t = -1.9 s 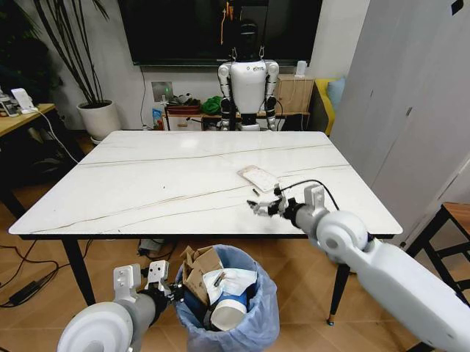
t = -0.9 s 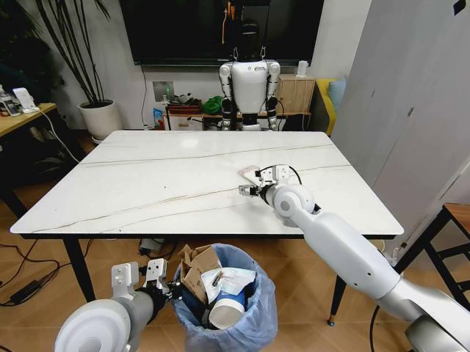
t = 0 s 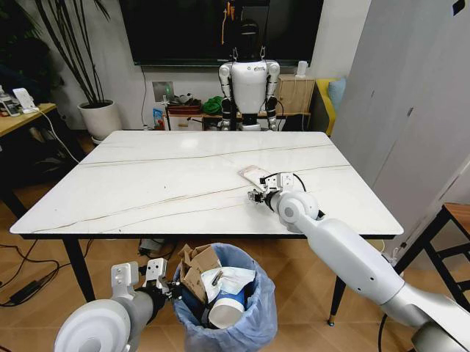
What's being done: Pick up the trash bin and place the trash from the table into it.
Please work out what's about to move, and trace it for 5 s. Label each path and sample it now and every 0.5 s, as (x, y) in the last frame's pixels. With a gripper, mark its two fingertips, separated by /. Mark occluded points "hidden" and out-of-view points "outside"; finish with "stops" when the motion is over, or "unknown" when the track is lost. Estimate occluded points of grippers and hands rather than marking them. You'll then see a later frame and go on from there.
trash bin with blue liner: (225, 298) (225, 298) (225, 297) (224, 296) (220, 295) (217, 294) (220, 295) (224, 297) stops
small dark battery: (256, 193) (251, 189) (246, 186) (238, 188) (221, 217) (218, 248) hidden hidden hidden hidden hidden
robot's left gripper: (184, 276)/(184, 276) (183, 275)/(183, 275) (183, 274)/(183, 274) (183, 274)/(183, 274) (176, 274)/(176, 274) (174, 273)/(174, 273) (177, 274)/(177, 274) (182, 277)/(182, 277) stops
robot's right gripper: (262, 190)/(249, 191) (259, 191)/(253, 191) (253, 182)/(252, 182) (242, 189)/(242, 189) (224, 219)/(223, 219) (224, 245)/(223, 246) (237, 215)/(221, 224) (285, 181)/(262, 191) (292, 172)/(270, 182) (290, 178)/(269, 187) (291, 178)/(270, 187)

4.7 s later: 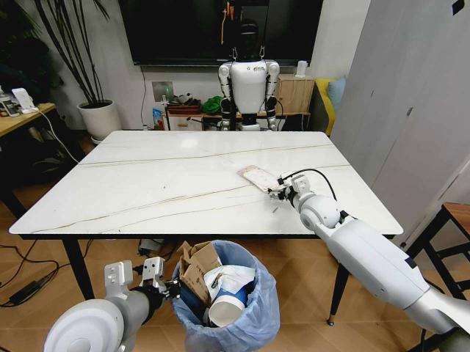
flat pink and white package: (260, 178) (260, 178) (258, 177) (256, 176) (255, 175) (256, 174) (256, 173) (261, 172) (266, 181) (266, 191) (265, 191)
robot's right gripper: (291, 177)/(269, 186) (291, 178)/(269, 186) (286, 173)/(264, 181) (278, 167)/(258, 178) (276, 166)/(257, 178) (267, 170)/(258, 176) (263, 176)/(263, 176) (268, 175)/(268, 175) (273, 162)/(273, 162) (266, 157)/(266, 157) (260, 181)/(251, 184)

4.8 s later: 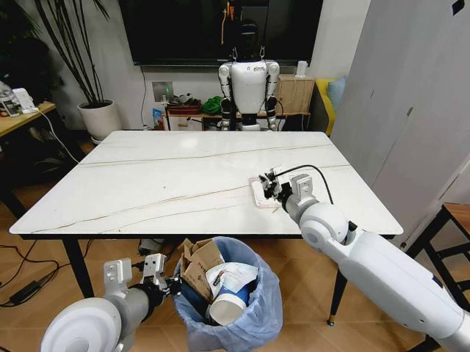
robot's right gripper: (264, 172)/(260, 174) (259, 179)/(241, 184) (260, 184)/(237, 191) (261, 189)/(245, 193) (259, 188)/(248, 191) (264, 192)/(244, 198) (266, 191)/(254, 195) (264, 191)/(252, 195) (268, 194)/(253, 199) (267, 194)/(257, 198) (263, 196)/(262, 196)

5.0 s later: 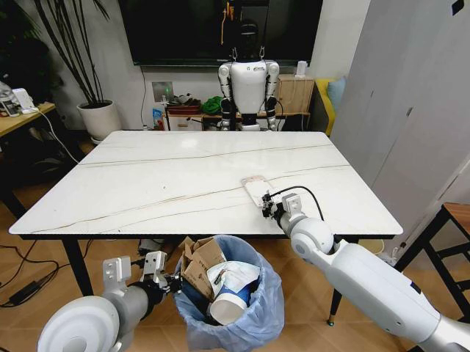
trash bin with blue liner: (230, 293) (229, 294) (228, 293) (229, 293) (229, 294) (228, 293) (222, 290) (218, 288) (216, 286) stops
flat pink and white package: (260, 191) (260, 191) (259, 190) (259, 190) (256, 192) (252, 191) (244, 175) (227, 190) (205, 224) (190, 250) (201, 246)
robot's left gripper: (187, 269)/(187, 269) (186, 270)/(186, 270) (186, 268)/(186, 268) (186, 269)/(187, 269) (187, 270)/(187, 270) (186, 269)/(187, 269) (184, 269)/(184, 269) (175, 265)/(175, 265) stops
robot's right gripper: (263, 196)/(262, 196) (261, 197)/(261, 197) (265, 198)/(259, 200) (265, 198)/(258, 201) (259, 203)/(259, 203) (258, 196)/(258, 196) (256, 181)/(256, 181) (234, 182)/(233, 182) (217, 220)/(217, 220) (214, 263)/(214, 263) (219, 264)/(219, 264)

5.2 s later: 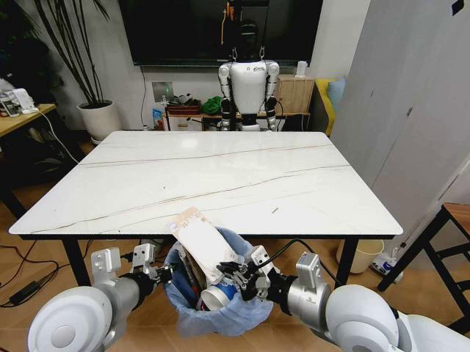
trash bin with blue liner: (218, 283) (217, 285) (214, 293) (211, 302) (202, 307) (194, 310) (188, 309) (183, 307) stops
flat pink and white package: (203, 245) (203, 246) (204, 255) (204, 265) (200, 271) (194, 274) (185, 273) (176, 273) (177, 274) (176, 273) (174, 272)
robot's left gripper: (176, 261)/(176, 261) (174, 264)/(175, 264) (171, 273)/(171, 273) (169, 279)/(169, 279) (157, 281)/(157, 281) (153, 287)/(154, 287) (145, 286)/(145, 286) (139, 293)/(139, 293) stops
robot's right gripper: (220, 263)/(219, 264) (225, 236)/(209, 250) (278, 190)/(250, 198) (335, 207)/(303, 210) (347, 220)/(313, 218) (343, 231)/(309, 229) (340, 238)/(306, 236) (339, 240)/(306, 237) (339, 242)/(305, 239) stops

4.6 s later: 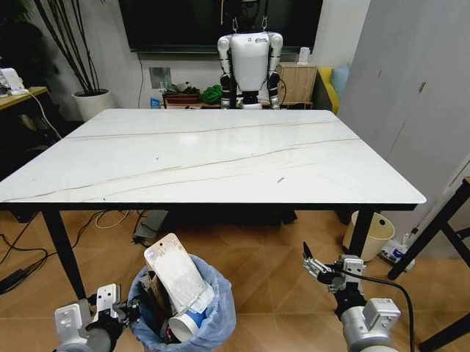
trash bin with blue liner: (182, 307) (179, 307) (166, 309) (159, 321) (161, 331) (162, 337) (162, 340) (160, 339) stops
flat pink and white package: (175, 273) (173, 272) (160, 276) (157, 291) (161, 302) (159, 311) (162, 315) (158, 315) stops
robot's left gripper: (139, 293)/(139, 293) (138, 292)/(138, 292) (126, 292)/(126, 292) (118, 309)/(118, 309) (134, 315)/(134, 315) (129, 328)/(129, 328) (131, 332)/(131, 332) (126, 332)/(133, 330) (113, 329)/(134, 324) (94, 309)/(122, 303) (98, 255)/(133, 257)

